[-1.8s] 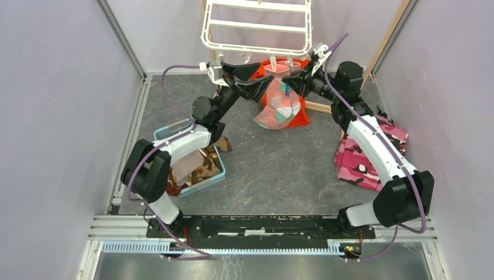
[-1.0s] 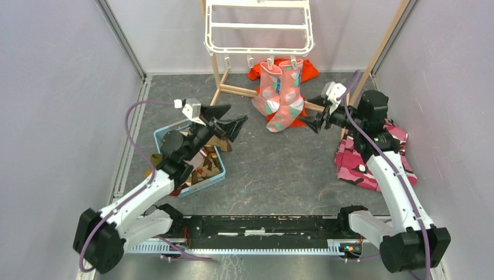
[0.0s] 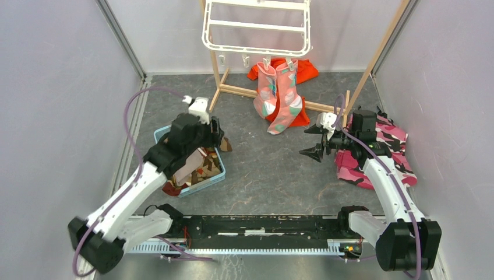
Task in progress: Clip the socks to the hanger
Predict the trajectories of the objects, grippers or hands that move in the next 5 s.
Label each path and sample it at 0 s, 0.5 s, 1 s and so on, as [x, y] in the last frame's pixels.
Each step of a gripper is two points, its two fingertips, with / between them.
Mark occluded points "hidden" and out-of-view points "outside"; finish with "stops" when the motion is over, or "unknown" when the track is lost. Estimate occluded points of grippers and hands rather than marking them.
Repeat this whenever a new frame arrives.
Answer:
brown sock: [218, 143] [219, 142] [222, 138] [231, 126] [266, 149] [281, 167] [283, 171] [282, 172] [280, 172] [279, 170] [279, 167]
robot's left gripper: [209, 131]/[223, 133] [210, 136]/[222, 141] [214, 137]/[214, 137] [223, 120]/[223, 120] [263, 139]/[263, 139] [275, 159]/[275, 159] [278, 163]/[278, 163] [280, 163]/[280, 163] [261, 145]/[267, 153] [267, 159]/[275, 180] [280, 151]/[290, 168]
robot's right gripper: [300, 151]/[304, 132] [300, 151]/[305, 131] [300, 151]/[304, 132] [300, 153]/[304, 133] [298, 160]/[295, 137] [296, 171]/[291, 150] [295, 172]/[290, 154] [290, 166]/[290, 166] [286, 156]/[286, 156] [284, 148]/[284, 148] [284, 147]/[284, 147]

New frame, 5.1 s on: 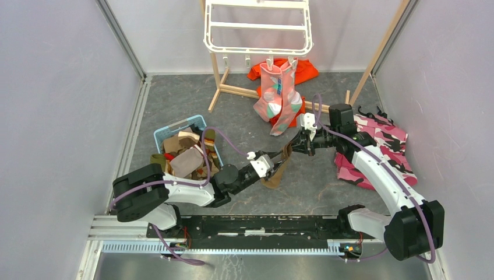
brown sock: [279, 167] [275, 169] [272, 171] [275, 172] [278, 172] [279, 169] [279, 166] [277, 165] [275, 165] [272, 159] [274, 143]
robot's left gripper: [284, 151]/[288, 157] [280, 154]/[280, 154] [274, 163]/[274, 163] [278, 167]/[278, 167] [263, 150]/[270, 163] [248, 140]/[262, 159] [247, 120]/[258, 138] [265, 141]/[272, 164] [274, 143]/[276, 147] [269, 132]/[269, 132] [267, 110]/[267, 110]
robot's right gripper: [283, 148]/[283, 148] [284, 154]/[284, 150] [285, 167]/[281, 154] [282, 163]/[282, 163] [283, 155]/[283, 155] [282, 149]/[282, 149] [281, 146]/[281, 146] [281, 145]/[281, 145] [281, 146]/[281, 146] [281, 145]/[279, 125] [275, 126]/[274, 104]

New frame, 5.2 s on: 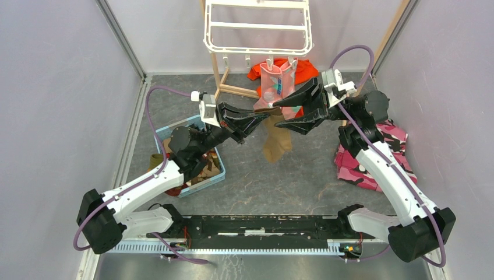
brown sock: [275, 135] [276, 133] [277, 131] [281, 139] [285, 144] stops
robot's left gripper: [269, 112]/[269, 112] [268, 111]/[268, 111] [268, 110]/[268, 110] [247, 111]/[256, 124] [234, 101]/[246, 115] [236, 71]/[248, 86] [240, 57]/[252, 72] [243, 51]/[253, 66] [246, 48]/[254, 62] stops
robot's right gripper: [275, 122]/[273, 103] [272, 121]/[271, 104] [271, 114]/[271, 110] [271, 121]/[271, 121] [276, 128]/[276, 128] stops

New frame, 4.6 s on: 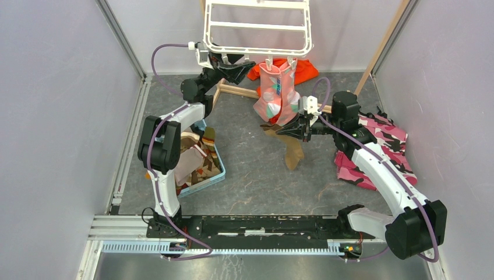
brown sock: [287, 145] [287, 145] [287, 145] [287, 145] [287, 143] [287, 142] [286, 140] [282, 129] stops
robot's left gripper: [249, 49]/[255, 62] [250, 50]/[254, 60] [250, 50]/[254, 60] [250, 50]/[253, 58] [250, 50]/[253, 57] [250, 51]/[253, 59] [251, 52]/[253, 59] [247, 54]/[250, 60] [247, 54]/[251, 63] [246, 69]/[254, 82] [239, 75]/[250, 91]
robot's right gripper: [277, 131]/[277, 131] [277, 131]/[277, 131] [277, 131]/[277, 131] [277, 130]/[277, 130] [277, 128]/[277, 128] [277, 127]/[277, 127] [276, 126]/[276, 126] [272, 111]/[272, 111] stops

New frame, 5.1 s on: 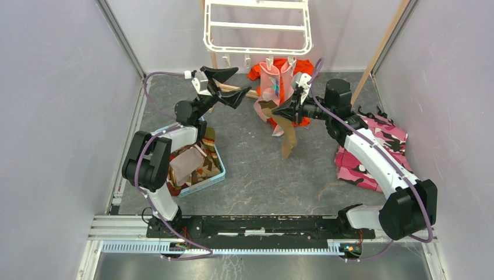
brown sock: [283, 126] [283, 126] [283, 126] [284, 126] [284, 126] [285, 125] [278, 121] [259, 113] [256, 106] stops
robot's left gripper: [238, 68]/[250, 85] [242, 58]/[254, 75] [242, 53]/[253, 68] [244, 50]/[253, 63] [245, 50]/[253, 61] [248, 54]/[250, 57] stops
robot's right gripper: [273, 110]/[273, 110] [274, 110]/[274, 110] [275, 110]/[275, 110] [275, 110]/[275, 110] [276, 110]/[276, 110] [277, 109]/[277, 109] [270, 108]/[270, 108] [255, 96]/[255, 96] [254, 88]/[254, 88] stops

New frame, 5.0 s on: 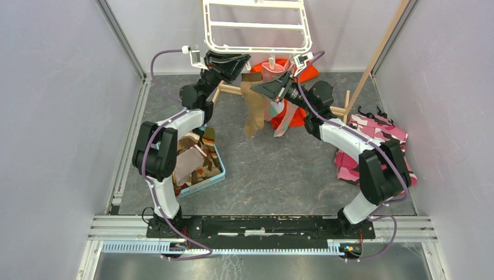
brown sock: [253, 104] [254, 100] [256, 94] stops
robot's right gripper: [253, 86]/[253, 86] [254, 84]/[254, 84] [256, 79]/[256, 79] [260, 68]/[260, 68] [259, 73]/[259, 73] stops

